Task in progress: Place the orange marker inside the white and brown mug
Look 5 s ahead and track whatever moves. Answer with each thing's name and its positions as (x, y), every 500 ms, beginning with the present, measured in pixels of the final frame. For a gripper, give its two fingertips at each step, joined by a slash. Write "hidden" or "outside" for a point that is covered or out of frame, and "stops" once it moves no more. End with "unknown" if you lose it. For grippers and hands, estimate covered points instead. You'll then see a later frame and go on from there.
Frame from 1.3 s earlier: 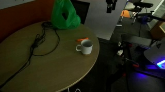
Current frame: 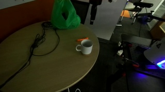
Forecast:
orange marker: (83, 39) (83, 39) (83, 39) (83, 39) (83, 39) (83, 39) (82, 39) (82, 34) (83, 35) (85, 36) (90, 37)
gripper: (92, 18)/(91, 24) (88, 23)/(88, 29) (86, 25)/(87, 32) (82, 32)/(83, 39) (80, 35)/(82, 41) (80, 39)/(81, 41) (79, 39)/(80, 40) (79, 34)/(80, 35) (80, 32)/(81, 33) (82, 36)/(84, 37) (87, 37)/(90, 37)

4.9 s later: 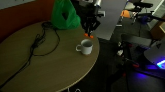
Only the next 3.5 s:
orange marker: (89, 36) (90, 38) (90, 40) (89, 40) (89, 40) (88, 40) (87, 41) (86, 42)
gripper: (86, 36)/(88, 36) (87, 40)/(90, 40) (87, 40)/(90, 41) (87, 40)/(90, 41) (87, 40)/(90, 41) (85, 40)/(88, 40) (82, 43)/(85, 44) (80, 43)/(84, 44)

